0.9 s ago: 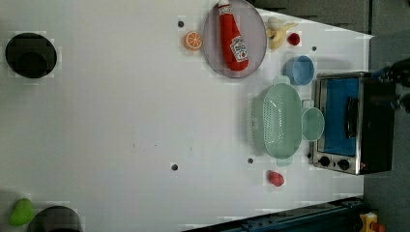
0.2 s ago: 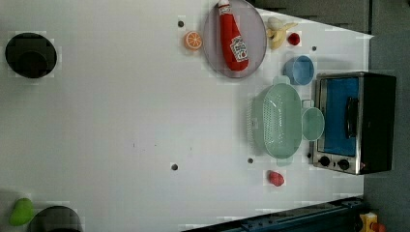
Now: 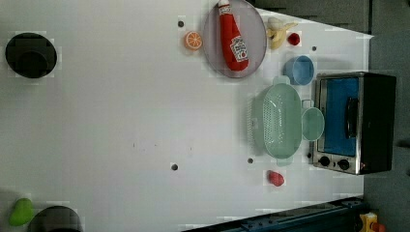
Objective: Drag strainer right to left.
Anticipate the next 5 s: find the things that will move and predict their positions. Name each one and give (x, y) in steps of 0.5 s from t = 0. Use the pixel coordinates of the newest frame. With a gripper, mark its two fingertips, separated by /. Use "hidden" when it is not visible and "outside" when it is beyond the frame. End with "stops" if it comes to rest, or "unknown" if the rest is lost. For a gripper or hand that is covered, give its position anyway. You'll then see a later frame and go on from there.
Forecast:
green oval strainer: (277, 120) (277, 120) (277, 120) (277, 121) (271, 121) (265, 122) (250, 123) (227, 124) (207, 125) (191, 124) (176, 123)
black robot gripper: (398, 145)/(408, 176) (310, 124)/(335, 155) (287, 113)/(294, 140) (263, 116)/(269, 142) (258, 117)/(261, 142) (252, 117)/(253, 142) (233, 118)/(234, 143) (204, 119)/(207, 146) (180, 118)/(183, 147) (164, 116)/(166, 147) (150, 114)/(151, 147)

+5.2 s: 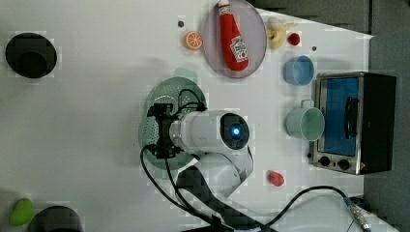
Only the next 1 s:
green oval strainer: (172, 123) (161, 120) (164, 122)
black robot gripper: (147, 115)/(147, 147) (135, 113)/(139, 147) (170, 112)/(183, 145)

